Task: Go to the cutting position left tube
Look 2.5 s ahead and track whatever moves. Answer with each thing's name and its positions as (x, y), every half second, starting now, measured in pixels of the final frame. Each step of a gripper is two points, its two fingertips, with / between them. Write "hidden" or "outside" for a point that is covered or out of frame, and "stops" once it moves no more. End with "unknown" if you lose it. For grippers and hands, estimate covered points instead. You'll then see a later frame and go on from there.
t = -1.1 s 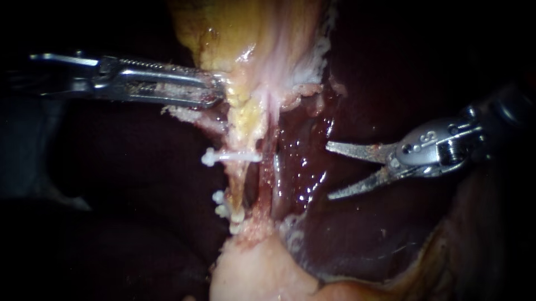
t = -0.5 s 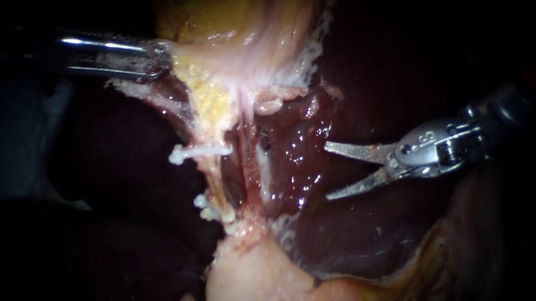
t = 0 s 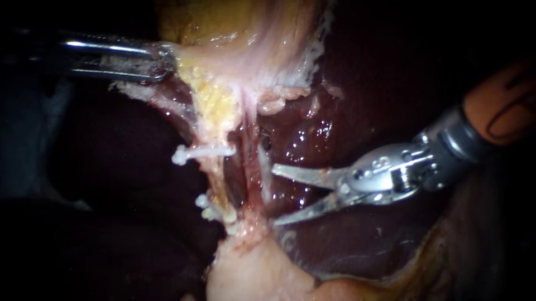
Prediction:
yellowish tube with white clips: (214, 157) (215, 158) (215, 159) (214, 160) (206, 161) (203, 170)
right gripper: (273, 169)/(273, 223) (243, 168)/(241, 217) (213, 167)/(209, 211) (183, 167)/(178, 208) (154, 171)/(152, 217) (146, 187)/(145, 234)

